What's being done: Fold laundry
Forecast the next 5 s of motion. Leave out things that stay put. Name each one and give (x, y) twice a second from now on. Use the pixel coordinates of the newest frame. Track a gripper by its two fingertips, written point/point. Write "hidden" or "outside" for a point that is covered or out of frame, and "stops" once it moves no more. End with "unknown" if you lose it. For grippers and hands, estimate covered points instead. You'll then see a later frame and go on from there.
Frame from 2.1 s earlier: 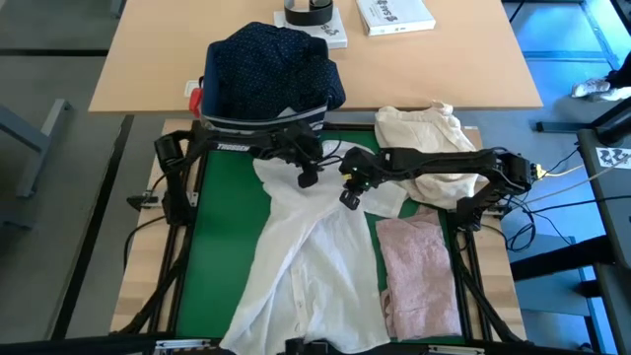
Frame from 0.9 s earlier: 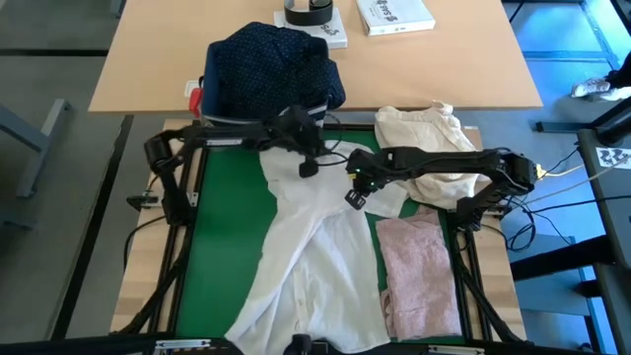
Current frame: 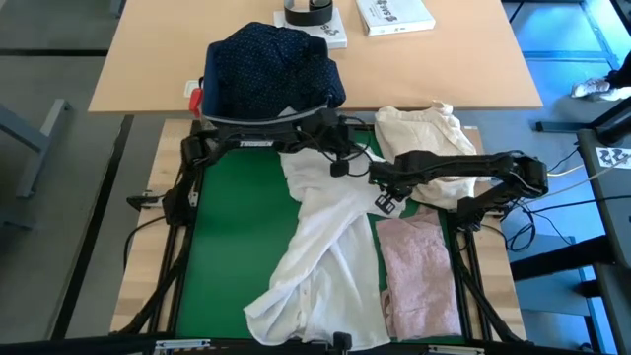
white button-up shirt: (327, 248) (328, 248) (328, 248) (328, 248) (328, 248) (309, 234) (297, 226) stops
robot's left gripper: (364, 151)/(364, 151) (361, 145)/(362, 149) (311, 161)/(314, 169) (278, 235)/(282, 244) (309, 267)/(314, 272) (282, 264)/(288, 270) (239, 237)/(242, 245) (217, 238)/(222, 245) (220, 233)/(223, 239) (221, 243)/(221, 243) (237, 230)/(239, 236)
robot's right gripper: (396, 194)/(397, 193) (395, 195)/(398, 192) (369, 191)/(372, 180) (350, 203)/(353, 191) (336, 175)/(341, 165) (342, 169)/(348, 160) (330, 162)/(336, 156) (317, 183)/(320, 175) (313, 206)/(315, 195) (315, 212)/(315, 202) (315, 212)/(315, 202)

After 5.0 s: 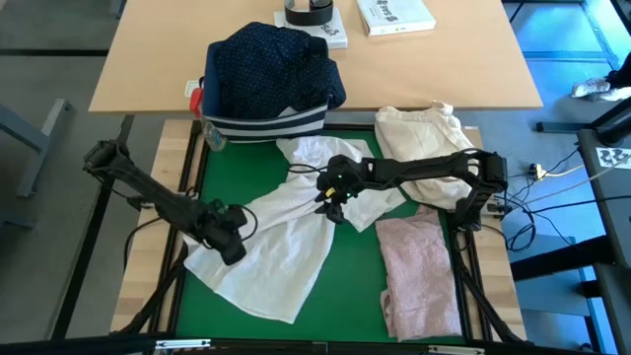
robot's left gripper: (237, 230)/(239, 236) (228, 229)/(231, 236) (234, 234)/(234, 235) (239, 239)/(239, 239) (249, 245)/(249, 245) (258, 244)/(258, 244) (255, 247)/(255, 247) (246, 249)/(247, 255) (238, 265)/(240, 271) (254, 271)/(258, 277) (247, 267)/(251, 272)
robot's right gripper: (315, 212)/(315, 202) (314, 209)/(316, 198) (313, 207)/(316, 197) (313, 222)/(314, 212) (292, 251)/(291, 238) (270, 267)/(270, 254) (254, 282)/(251, 268) (247, 271)/(246, 256) (251, 256)/(251, 242) (252, 249)/(252, 235) (253, 249)/(253, 236)

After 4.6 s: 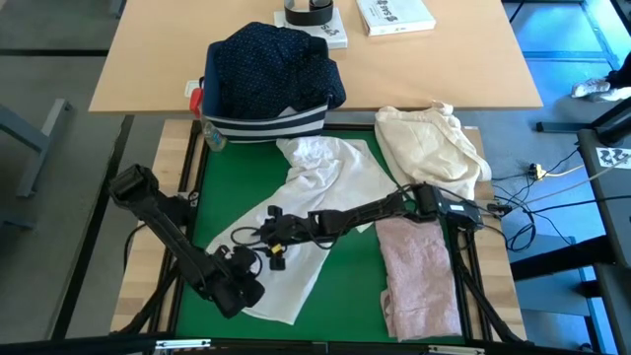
white button-up shirt: (300, 227) (300, 227) (300, 227) (300, 227) (302, 228) (306, 232) (308, 234) (308, 234) (312, 237) (316, 241) (317, 244)
robot's left gripper: (250, 269)/(255, 274) (246, 265)/(251, 271) (242, 259)/(250, 267) (250, 260)/(251, 261) (242, 288)/(242, 288) (254, 297)/(254, 297) (252, 296)/(252, 296) (241, 298)/(241, 298) (268, 320)/(268, 320) (312, 344)/(312, 344) (312, 342)/(312, 343)
robot's right gripper: (253, 249)/(253, 236) (253, 249)/(253, 236) (253, 249)/(253, 236) (253, 249)/(253, 236) (279, 251)/(275, 237) (342, 224)/(337, 212) (346, 223)/(344, 212) (346, 215)/(346, 212) (351, 211)/(351, 210) (364, 198)/(364, 198) (364, 201)/(364, 201)

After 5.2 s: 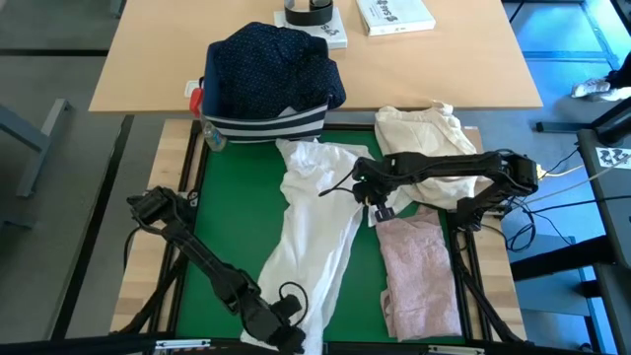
white button-up shirt: (317, 245) (312, 245) (308, 245) (304, 245) (300, 246) (298, 247) stops
robot's left gripper: (299, 353)/(301, 353) (275, 345)/(280, 352) (261, 311)/(267, 318) (222, 327)/(227, 335) (255, 278)/(260, 285) (247, 290)/(252, 297) (248, 286)/(252, 293) (237, 288)/(237, 289) (226, 280)/(226, 280) (229, 295)/(232, 302) (246, 284)/(250, 292)
robot's right gripper: (365, 201)/(364, 201) (364, 198)/(363, 191) (327, 204)/(328, 197) (344, 189)/(345, 182) (314, 215)/(314, 208) (333, 241)/(332, 234) (329, 244)/(329, 237) (333, 245)/(333, 238) (338, 245)/(337, 238) (331, 240)/(329, 233) (311, 172)/(314, 166)

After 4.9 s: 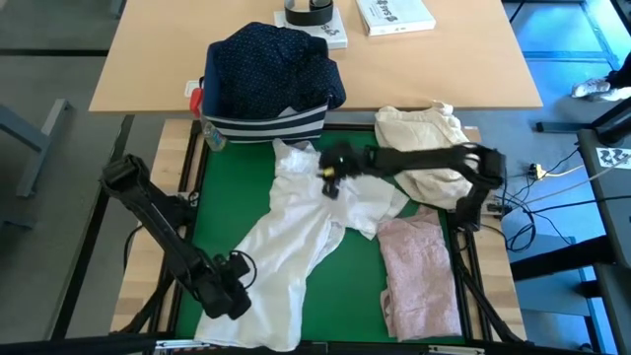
white button-up shirt: (293, 246) (294, 246) (297, 235) (293, 239) (287, 248) (288, 248) (289, 247) (289, 246) (289, 243) (287, 229) (284, 218)
robot's left gripper: (243, 286)/(247, 294) (244, 302)/(249, 309) (233, 276)/(238, 284) (246, 274)/(250, 281) (224, 324)/(227, 331) (225, 322)/(228, 329) (233, 312)/(237, 318) (243, 271)/(247, 277) (233, 257)/(238, 262) (216, 231)/(221, 237) (252, 256)/(254, 262)
robot's right gripper: (316, 177)/(318, 170) (322, 171)/(325, 166) (351, 143)/(355, 139) (326, 139)/(330, 134) (321, 150)/(325, 146) (327, 162)/(331, 158) (350, 141)/(353, 139) (334, 147)/(335, 144) (340, 187)/(341, 184) (345, 153)/(348, 150) (329, 183)/(330, 180)

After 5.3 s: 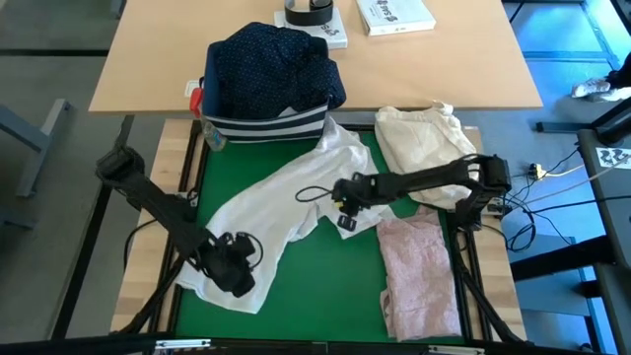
white button-up shirt: (284, 218) (291, 223) (294, 225) (293, 226) (293, 225) (293, 225) (293, 225) (293, 225) (295, 228) stops
robot's left gripper: (249, 266)/(251, 272) (214, 275)/(215, 282) (222, 281)/(223, 288) (257, 258)/(261, 266) (242, 248)/(247, 257) (236, 245)/(241, 254) (236, 243)/(240, 253) (232, 242)/(237, 251) (231, 242)/(236, 251) (231, 248)/(236, 257) (233, 272)/(235, 282)
robot's right gripper: (341, 207)/(342, 203) (353, 240)/(354, 236) (342, 239)/(342, 234) (358, 244)/(357, 239) (363, 269)/(359, 262) (362, 263)/(358, 254) (360, 258)/(360, 258) (371, 264)/(370, 264) (377, 271)/(377, 271) (375, 275)/(373, 271) (346, 240)/(344, 229)

